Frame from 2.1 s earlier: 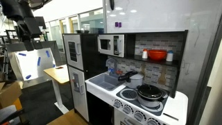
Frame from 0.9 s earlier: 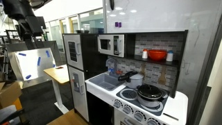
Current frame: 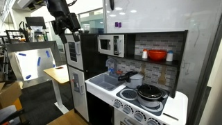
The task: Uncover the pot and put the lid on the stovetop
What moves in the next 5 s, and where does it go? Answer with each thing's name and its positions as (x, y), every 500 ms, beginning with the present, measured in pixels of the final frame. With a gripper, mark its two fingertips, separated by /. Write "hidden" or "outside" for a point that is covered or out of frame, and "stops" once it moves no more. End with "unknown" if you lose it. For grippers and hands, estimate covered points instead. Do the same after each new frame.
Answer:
gripper: (77, 41)/(65, 43) (94, 43)/(82, 44) (96, 44)/(84, 45) (96, 44)/(84, 45) (100, 44)/(87, 45) (122, 46)/(107, 46) (133, 52)/(117, 51) (133, 51)/(117, 50) (133, 52)/(117, 51) (140, 61)/(123, 59) (143, 67)/(125, 64)

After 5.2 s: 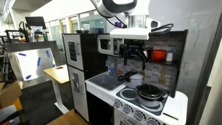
gripper: (143, 69)/(126, 65) (145, 74)/(129, 70) (147, 75)/(130, 71) (147, 75)/(130, 71) (149, 82)/(133, 78) (156, 85)/(139, 81) (158, 85)/(141, 80) (159, 86)/(142, 82) (158, 88)/(142, 83) (158, 88)/(141, 84) (156, 89)/(143, 86)

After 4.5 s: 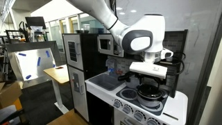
black pot lid: (150, 91) (150, 91) (150, 91) (150, 89) (151, 87) (152, 87) (148, 91) (142, 92) (133, 92) (127, 91) (120, 88)
gripper: (158, 89)/(141, 84) (155, 89)/(143, 86) (152, 88)/(147, 86) (153, 87)/(147, 86) (154, 83)/(148, 82) (156, 84)/(149, 83) (152, 88)/(145, 86) (146, 88)/(139, 85) (137, 89)/(130, 87) (131, 88)/(125, 86) (122, 84)/(116, 82)

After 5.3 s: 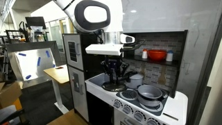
black pot lid: (114, 87) (112, 86) (110, 86) (108, 85) (107, 85) (106, 84) (107, 84) (111, 86) (114, 88) (116, 90) (117, 92)
gripper: (118, 83)/(112, 82) (116, 84)/(110, 83) (114, 82)/(108, 81) (112, 83)/(107, 82) (109, 82)/(104, 81) (109, 82)/(104, 81) (110, 81)/(105, 81) (114, 84)/(109, 83) (117, 85)/(112, 85) (119, 88)/(115, 87) (122, 88)/(114, 87)

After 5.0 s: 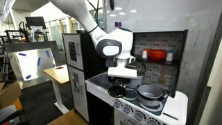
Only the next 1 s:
gripper: (122, 88)/(114, 87) (126, 86)/(112, 85) (132, 85)/(117, 83)

